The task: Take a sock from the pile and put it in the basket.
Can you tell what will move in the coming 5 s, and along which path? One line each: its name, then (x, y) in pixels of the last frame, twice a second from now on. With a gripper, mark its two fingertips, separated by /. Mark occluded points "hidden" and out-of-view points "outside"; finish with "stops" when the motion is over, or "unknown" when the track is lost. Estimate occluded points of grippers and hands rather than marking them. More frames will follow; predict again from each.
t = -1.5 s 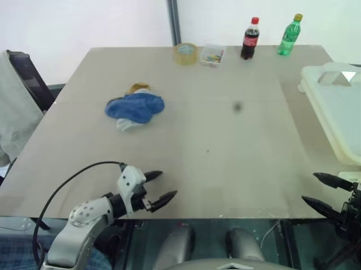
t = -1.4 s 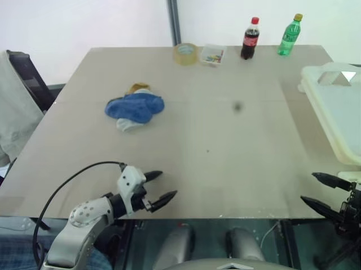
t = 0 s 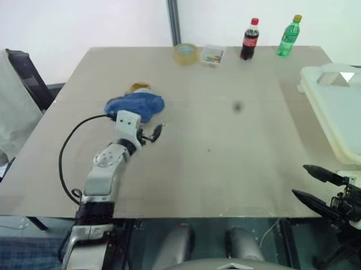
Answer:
blue sock: (130, 110) (130, 110) (130, 110) (130, 110) (140, 112) (172, 134) (197, 145) (200, 144) (198, 144) (203, 147) (211, 150)
left gripper: (139, 115)/(162, 124) (129, 116)/(152, 122) (136, 112)/(158, 118) (141, 113)/(154, 116) (150, 119)/(154, 121) (187, 140)/(190, 143) (226, 151)/(229, 153) (204, 142)/(212, 149) (171, 142)/(183, 156) (167, 146)/(179, 163) (171, 148)/(183, 166)
right gripper: (303, 166)/(292, 190) (304, 154)/(291, 182) (304, 152)/(289, 181) (305, 157)/(290, 185) (306, 157)/(291, 185) (306, 154)/(291, 181) (299, 155)/(284, 181) (273, 155)/(258, 174) (236, 151)/(224, 163) (227, 149)/(219, 161) (239, 148)/(231, 165)

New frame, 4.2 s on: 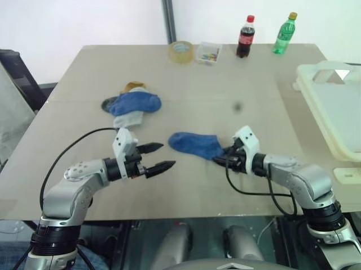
blue sock: (198, 145) (206, 148) (215, 151) (221, 154) stops
left gripper: (164, 145)/(176, 161) (168, 147)/(180, 164) (172, 149)/(184, 167) (174, 146)/(187, 163) (153, 116)/(171, 127) (144, 101)/(165, 110) (145, 101)/(165, 111) (141, 101)/(156, 110) (139, 102)/(148, 108) (140, 102)/(143, 104) (141, 99)/(144, 101)
right gripper: (221, 150)/(212, 159) (232, 149)/(224, 163) (244, 148)/(235, 167) (259, 147)/(250, 170) (277, 134)/(265, 158) (277, 128)/(264, 153) (274, 129)/(262, 155) stops

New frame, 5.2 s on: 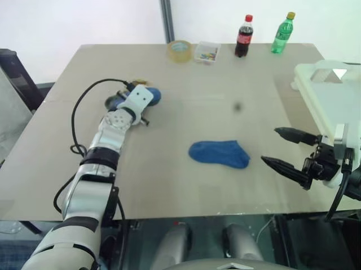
blue sock: (135, 99) (135, 101) (137, 102) (137, 102) (150, 103) (213, 117) (206, 116) (191, 127) (185, 128) (178, 129) (185, 128)
left gripper: (141, 98)/(144, 100) (141, 101)/(146, 104) (139, 101)/(155, 108) (141, 98)/(155, 103) (162, 101)/(166, 103) (222, 108)/(224, 110) (191, 103)/(194, 106) (171, 124)/(176, 125) (164, 128)/(173, 126) (156, 132)/(171, 127) (153, 125)/(171, 124)
right gripper: (274, 129)/(261, 157) (275, 130)/(261, 157) (274, 132)/(262, 159) (274, 133)/(260, 160) (274, 132)/(260, 160) (272, 132)/(258, 159) (268, 132)/(254, 158) (251, 132)/(239, 153) (224, 135)/(217, 147) (196, 139)/(196, 142) (204, 137)/(204, 139)

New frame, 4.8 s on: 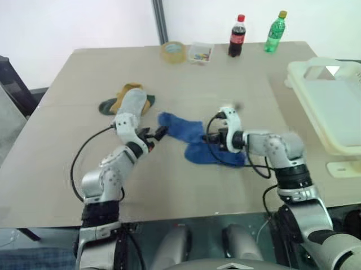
blue sock: (182, 128) (189, 129) (188, 128) (207, 145) (221, 157) (221, 151) (223, 151) (222, 151) (222, 152) stops
left gripper: (150, 128)/(168, 127) (156, 120)/(174, 120) (167, 121)/(170, 124) (183, 136)/(186, 138) (195, 147)/(197, 149) (194, 144)/(197, 146) (197, 146)/(200, 148) (196, 150)/(199, 152) (195, 151)/(197, 154) (197, 151)/(199, 153) (193, 152)/(201, 154)
right gripper: (202, 137)/(201, 139) (208, 137)/(208, 140) (205, 137)/(205, 139) (229, 151)/(229, 153) (248, 160)/(248, 162) (250, 152)/(249, 155) (250, 148)/(249, 151) (250, 147)/(249, 149) (249, 149)/(249, 151) (246, 131)/(235, 146) (232, 136)/(220, 153)

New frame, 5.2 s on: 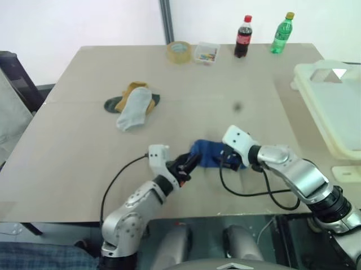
blue sock: (221, 154) (222, 154) (226, 155) (229, 154) (231, 153) (239, 153) stops
blue sock: (221, 155) (223, 154) (227, 154) (230, 152) (231, 151) (239, 150) stops
left gripper: (191, 152)/(202, 155) (196, 145)/(199, 148) (206, 143)/(208, 146) (209, 139)/(211, 142) (210, 136)/(213, 140) (231, 138)/(233, 142) (240, 142)/(241, 147) (240, 143)/(240, 148) (240, 144)/(240, 149) (239, 144)/(239, 148) (223, 149)/(232, 158)
right gripper: (223, 144)/(214, 159) (223, 144)/(214, 159) (223, 145)/(215, 159) (229, 142)/(223, 159) (244, 143)/(235, 159) (255, 144)/(248, 158) (262, 150)/(247, 160) (255, 152)/(245, 159) (248, 154)/(244, 159) (243, 155)/(241, 158) (246, 153)/(245, 156)

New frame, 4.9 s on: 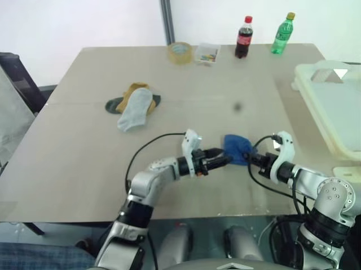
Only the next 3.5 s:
blue sock: (239, 151) (246, 150) (260, 142) (275, 133) (323, 121) (354, 119) (356, 119) (358, 119)
blue sock: (239, 150) (246, 148) (261, 140) (275, 131) (324, 119) (355, 117) (357, 117) (359, 118)
left gripper: (225, 150)/(233, 158) (217, 145)/(226, 159) (222, 143)/(231, 158) (227, 142)/(235, 157) (233, 135)/(242, 150) (236, 130)/(246, 144) (226, 137)/(235, 150) (216, 144)/(225, 157)
right gripper: (245, 154)/(243, 156) (253, 153)/(252, 156) (269, 144)/(267, 147) (284, 135)/(283, 138) (332, 122)/(331, 126) (355, 122)/(353, 127) (329, 134)/(320, 145) (303, 146)/(287, 162)

